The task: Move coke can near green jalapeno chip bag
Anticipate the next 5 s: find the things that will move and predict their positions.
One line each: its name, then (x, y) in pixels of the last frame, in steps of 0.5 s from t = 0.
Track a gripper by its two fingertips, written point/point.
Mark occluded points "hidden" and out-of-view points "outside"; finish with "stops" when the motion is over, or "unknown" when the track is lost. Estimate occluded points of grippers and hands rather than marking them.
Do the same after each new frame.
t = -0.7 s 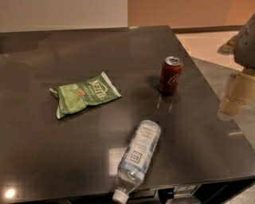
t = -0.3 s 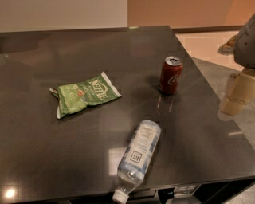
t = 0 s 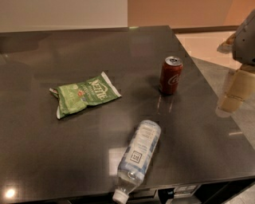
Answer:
red coke can: (171, 76) (171, 76) (171, 76) (171, 76) (171, 76) (170, 75) (170, 75) (169, 73) (161, 70) (148, 69) (138, 72)
robot gripper: (222, 114)/(219, 49) (208, 103)/(210, 47) (196, 92)/(204, 45) (186, 85)/(197, 45) (177, 82)/(191, 47) (173, 81)/(184, 53) (170, 79)/(178, 60) (166, 76)/(173, 62) (158, 73)/(164, 59) (145, 72)/(151, 57) (136, 74)/(141, 60)

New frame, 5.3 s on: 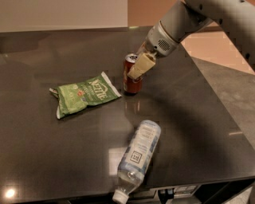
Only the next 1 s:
red coke can: (133, 74) (130, 76) (128, 78)
robot gripper: (130, 76)/(135, 62) (128, 79)/(133, 64) (125, 82)/(130, 67)

